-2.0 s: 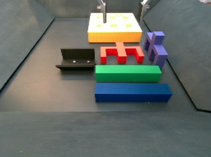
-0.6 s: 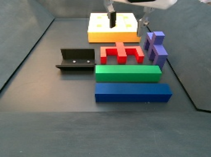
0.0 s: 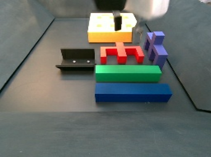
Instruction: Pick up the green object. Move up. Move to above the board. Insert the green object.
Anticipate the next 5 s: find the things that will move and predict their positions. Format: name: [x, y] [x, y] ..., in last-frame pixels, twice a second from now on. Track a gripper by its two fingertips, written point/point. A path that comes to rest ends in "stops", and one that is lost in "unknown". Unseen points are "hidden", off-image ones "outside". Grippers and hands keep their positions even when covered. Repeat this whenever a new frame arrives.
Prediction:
green bar: [128, 73] [128, 73] [128, 73] [128, 73] [128, 73] [128, 73] [132, 72] [132, 71] [129, 68] [133, 49] [140, 10]
gripper: [118, 31]/[134, 42] [119, 47]/[127, 62] [122, 53]/[126, 70] [122, 61]/[126, 77] [122, 62]/[126, 78] [124, 68]/[125, 75] [127, 67]/[129, 75] [127, 66]/[130, 73] [125, 66]/[128, 73] [126, 48]/[129, 55] outside

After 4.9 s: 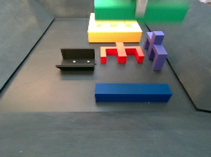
green bar: [140, 10] hidden hidden hidden hidden hidden hidden [121, 1] [121, 6] [121, 11] [122, 16]
gripper: [134, 4]/[138, 9] outside outside outside outside outside outside outside [116, 1]/[124, 1] [116, 10]/[124, 10] [117, 14]/[125, 14]

